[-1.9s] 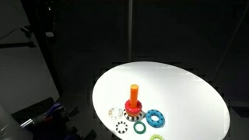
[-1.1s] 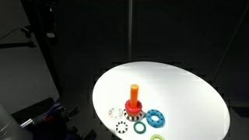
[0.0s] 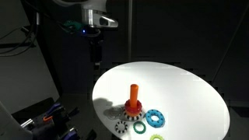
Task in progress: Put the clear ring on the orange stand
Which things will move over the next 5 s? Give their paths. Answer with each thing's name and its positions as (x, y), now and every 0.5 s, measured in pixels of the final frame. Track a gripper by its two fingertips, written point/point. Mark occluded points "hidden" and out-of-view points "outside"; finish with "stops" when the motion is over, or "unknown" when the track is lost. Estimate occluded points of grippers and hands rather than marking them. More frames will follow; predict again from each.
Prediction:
gripper: (96, 70)/(92, 63) (105, 79)/(100, 72) (109, 88)/(103, 80) (110, 96)/(105, 87) (113, 103)/(108, 93) (116, 107)/(111, 97) (118, 110)/(112, 100) (118, 112)/(112, 103) (117, 113)/(112, 104) (117, 111)/(114, 105) (118, 107)/(117, 105)

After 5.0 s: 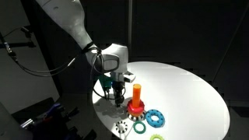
clear ring: (119, 109) (122, 101) (124, 92) (127, 83) (130, 78) (132, 77) (137, 81) (140, 84) (139, 87) (137, 95) (136, 103)
gripper: (118, 107)/(117, 105) (120, 100)/(119, 97) (123, 91)/(122, 89) (127, 82)/(126, 80) (130, 77)/(129, 75) (132, 76)/(132, 74) (137, 81)/(137, 79) (140, 84)/(140, 82) (139, 85)/(138, 83) (138, 86)/(138, 83) (139, 88)/(139, 82)

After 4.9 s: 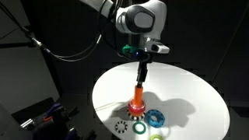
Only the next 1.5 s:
gripper: (139, 88)/(139, 82) (139, 88)/(138, 80) (138, 88)/(135, 81) (134, 86)/(128, 80)

